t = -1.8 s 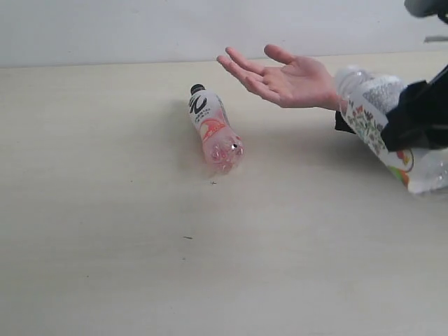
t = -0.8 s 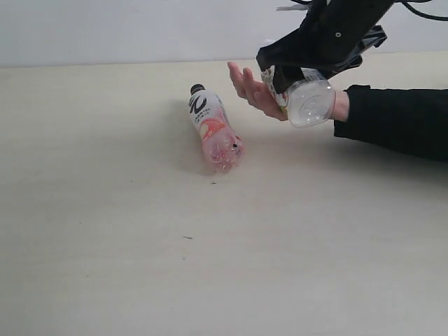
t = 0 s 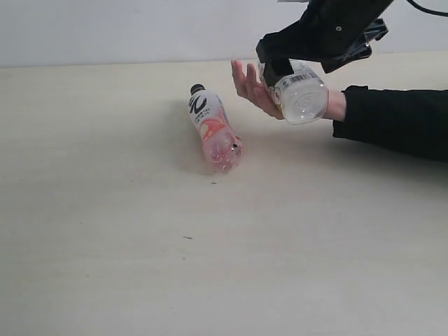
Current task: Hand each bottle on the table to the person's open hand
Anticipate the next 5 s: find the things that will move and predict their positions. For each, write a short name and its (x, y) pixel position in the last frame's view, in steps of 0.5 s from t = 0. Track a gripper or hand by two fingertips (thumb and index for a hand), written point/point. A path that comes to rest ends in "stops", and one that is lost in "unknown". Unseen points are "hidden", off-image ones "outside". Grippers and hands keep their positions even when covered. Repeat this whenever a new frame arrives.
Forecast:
clear bottle with fruit label: (293, 88) (312, 15) hidden hidden hidden hidden hidden hidden hidden hidden hidden
person's hand: (273, 57)/(234, 62) outside outside outside outside outside outside outside outside (282, 18)/(238, 23) (258, 91)/(211, 117)
robot's right gripper: (268, 84)/(322, 72) (347, 14)/(382, 2) (420, 102)/(420, 102) (420, 112)/(420, 112) (436, 114)/(436, 114) outside outside outside outside stops

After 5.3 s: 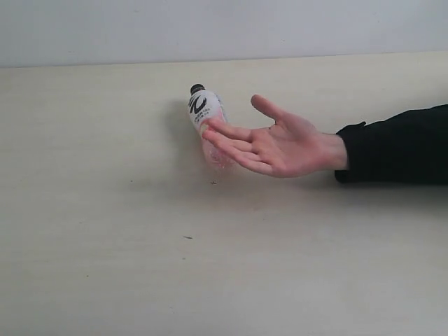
pink bottle with black cap: (215, 129) (215, 129) (215, 129) (215, 129) (215, 129) (215, 129) (215, 129) (215, 129) (214, 129) (208, 118) (212, 72)
person's hand: (254, 98)/(206, 122) (255, 106)/(219, 116) (259, 98)/(227, 105) (260, 100)/(228, 111) (263, 95)/(228, 112) (266, 92)/(227, 113) (267, 92)/(227, 117) (269, 91)/(228, 118) (268, 91)/(225, 114) (266, 94)/(224, 122) (265, 91)/(224, 123)
robot's left gripper: outside outside (27, 31)/(29, 31) (78, 15)/(117, 28) outside outside (137, 45)/(184, 44) (193, 112)/(242, 103) (199, 145)/(244, 138) (206, 143)/(236, 141) (201, 79)/(234, 72)

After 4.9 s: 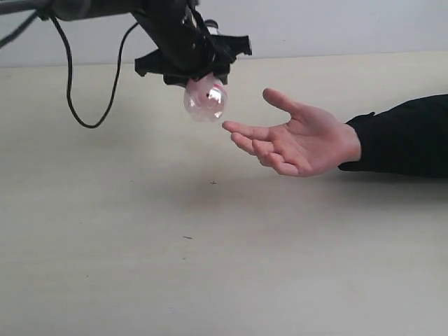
pink bottle with black cap: (207, 76) (232, 54) (295, 78) (295, 101) (295, 123) (295, 146) (293, 142) (290, 126) hidden hidden hidden
person's hand: (265, 92)/(224, 125) (265, 89)/(223, 116) (266, 92)/(223, 112) (267, 93)/(227, 111) (268, 94)/(230, 111) (270, 94)/(233, 110) (270, 93)/(232, 108) (267, 88)/(222, 111) outside outside outside
robot's left gripper: (204, 92)/(236, 87) (223, 67)/(262, 54) (277, 88)/(322, 67) (289, 140)/(334, 128) (287, 152)/(330, 144) (281, 154)/(323, 147) (281, 150)/(332, 143) (272, 139)/(346, 131) (281, 65)/(347, 57) outside outside

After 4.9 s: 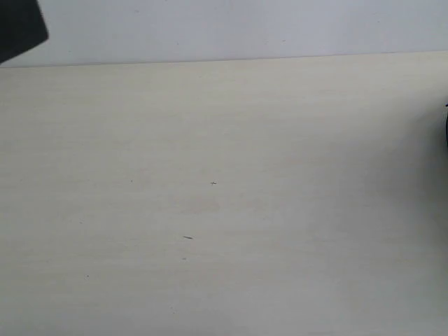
robot's left gripper: (33, 2)/(33, 2) outside outside outside outside outside outside outside stops

